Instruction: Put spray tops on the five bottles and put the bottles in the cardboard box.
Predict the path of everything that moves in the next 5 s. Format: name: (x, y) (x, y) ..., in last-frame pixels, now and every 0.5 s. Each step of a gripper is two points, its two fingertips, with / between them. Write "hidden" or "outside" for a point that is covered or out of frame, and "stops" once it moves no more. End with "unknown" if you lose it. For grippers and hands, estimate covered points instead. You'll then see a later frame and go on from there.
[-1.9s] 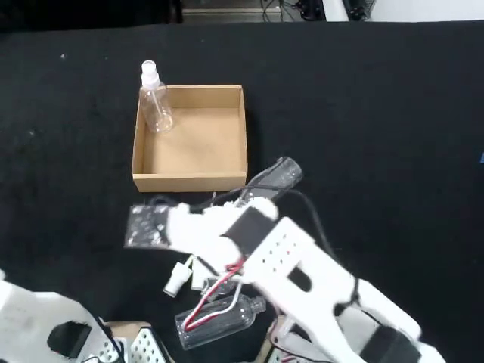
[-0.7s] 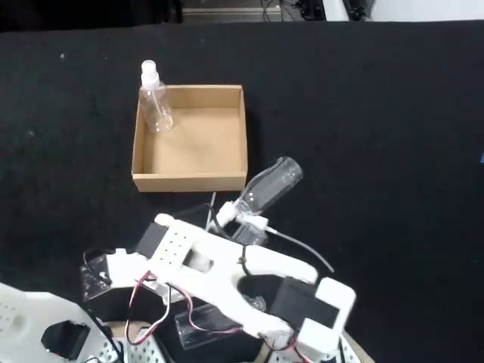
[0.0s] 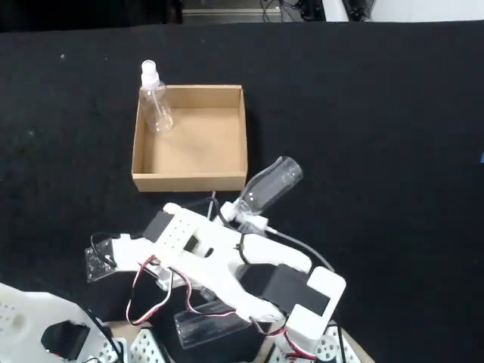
white spray top: (170, 277) (130, 229) (229, 105) (338, 76) (364, 47) (306, 44) (249, 41) (191, 38) (182, 63) (178, 84) (183, 120)
clear plastic bottle: hidden hidden hidden (64, 185) (168, 172) (174, 178) (180, 185) (187, 191) stops
left gripper: outside outside outside (49, 136)/(94, 144) (158, 148)/(202, 161) (165, 152)/(207, 166) (173, 157)/(213, 172) (180, 161)/(219, 177) (180, 161)/(219, 177) (179, 162)/(218, 178) (178, 164)/(216, 181)
right gripper: (165, 282)/(169, 272) (130, 235)/(133, 223) (217, 113)/(236, 101) (323, 67)/(349, 70) (346, 36)/(373, 42) (287, 32)/(316, 38) (228, 29)/(259, 35) (169, 26)/(203, 32) (159, 53)/(192, 55) (155, 77)/(188, 75) (150, 106)/(183, 98)

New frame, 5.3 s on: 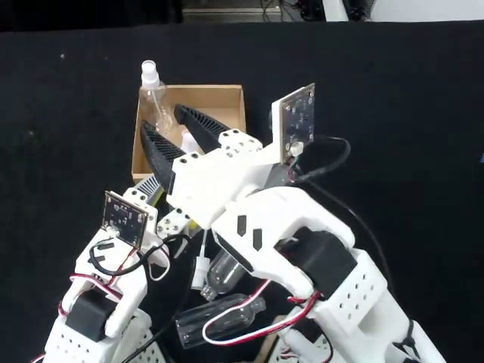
white spray top: (191, 150) (166, 143) (141, 137) (116, 122) (114, 92) (118, 98) (130, 99) (145, 97) (146, 95) (146, 99) (147, 102)
clear plastic bottle: (185, 195) (167, 181) (148, 168) (129, 155) (128, 131) (130, 135) (139, 135) (151, 131) (153, 129) (153, 133) (154, 135)
left gripper: (176, 165)/(216, 184) (153, 152)/(195, 163) (130, 139)/(174, 141) (104, 125)/(151, 124) (103, 101)/(149, 99) (107, 105)/(151, 103) (120, 106)/(161, 105) (134, 104)/(172, 105) (136, 101)/(172, 101) (136, 104)/(172, 104) (137, 106)/(172, 106)
right gripper: (143, 122)/(177, 106) (243, 125)/(265, 119) (343, 129)/(353, 132) (333, 142)/(343, 144) (332, 162)/(341, 162) (335, 168)/(343, 168) stops

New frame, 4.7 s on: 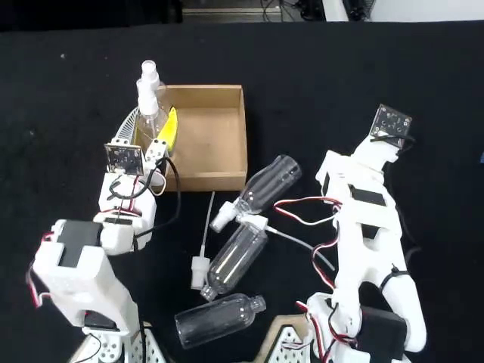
left gripper: (138, 107)/(173, 107) (137, 106)/(171, 106) (135, 105)/(169, 105) (135, 106)/(169, 106) (136, 107)/(171, 106) (136, 107)/(172, 107) (136, 107)/(172, 107) (136, 109)/(171, 109) (135, 109)/(174, 110) (134, 109)/(178, 111) (134, 109)/(182, 112)

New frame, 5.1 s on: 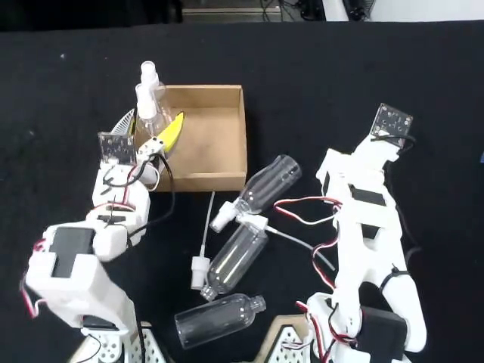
clear plastic bottle: (218, 321) (218, 321) (218, 321) (218, 321) (218, 321) (218, 321) (220, 321) (221, 322) (223, 322) (223, 305) (185, 275)
clear plastic bottle: (235, 260) (235, 260) (235, 260) (235, 260) (235, 260) (235, 260) (234, 257) (233, 254) (231, 251) (229, 243) (230, 244)
clear plastic bottle: (269, 185) (269, 185) (269, 185) (269, 185) (269, 185) (269, 185) (270, 185) (270, 184) (271, 184) (276, 181) (278, 181)
white spray top: (271, 232) (271, 232) (271, 232) (271, 232) (271, 232) (271, 232) (271, 231) (272, 229) (272, 228) (275, 221) (277, 218)
white spray top: (233, 206) (233, 206) (233, 206) (233, 206) (233, 206) (233, 206) (232, 205) (232, 205) (231, 204) (231, 196) (231, 195)
left gripper: (134, 109)/(183, 113) (125, 116)/(180, 116) (104, 148)/(170, 152) (153, 193)/(199, 220) (201, 269)/(214, 309) (219, 291)/(237, 326) (218, 295)/(233, 332) (216, 299)/(229, 339) (215, 302)/(225, 345) (206, 293)/(209, 328) (166, 264)/(171, 299)
right gripper: (336, 168)/(344, 168) (336, 168)/(344, 168) (336, 168)/(344, 168) (345, 169)/(353, 169) (353, 169)/(361, 170) (362, 172)/(371, 174) stops

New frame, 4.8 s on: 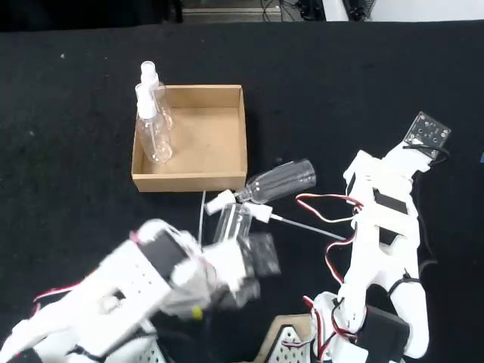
clear plastic bottle: (214, 297) (141, 240) (52, 247) (20, 259) (6, 253) (6, 253) (9, 256) (13, 259) (14, 259) (28, 256) (72, 240)
left gripper: (195, 284)/(199, 318) (123, 234)/(130, 269) (33, 245)/(60, 274) (4, 255)/(42, 284) (2, 233)/(42, 245) (2, 231)/(36, 241) (2, 240)/(37, 253) (3, 250)/(38, 264) (4, 249)/(40, 265) (17, 242)/(53, 255) (65, 223)/(101, 226)

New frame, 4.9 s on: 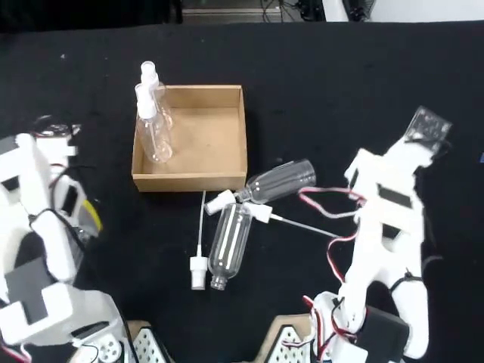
clear plastic bottle: (70, 242) (78, 231) (85, 221) (93, 210) (93, 210) (88, 207) (85, 203) (85, 203) (85, 203) (85, 203) (85, 168)
white spray top: (277, 218) (277, 218) (277, 218) (277, 218) (277, 218) (281, 219) (295, 220) (291, 221) (287, 223) (287, 217) (296, 172)
left gripper: (64, 226)/(100, 229) (68, 213)/(104, 214) (72, 199)/(107, 198) (76, 186)/(111, 182) (76, 186)/(111, 182) (71, 182)/(107, 178) (70, 178)/(104, 175) (70, 178)/(104, 175) (70, 178)/(104, 175) (70, 178)/(104, 175) (68, 142)/(104, 138)
right gripper: (363, 169)/(372, 170) (329, 188)/(340, 182) (296, 206)/(308, 194) (262, 225)/(275, 206) (264, 222)/(272, 209) (275, 223)/(281, 211) (290, 224)/(296, 212) (283, 223)/(290, 212) (276, 223)/(284, 212) (273, 215)/(282, 204) (282, 173)/(297, 164)

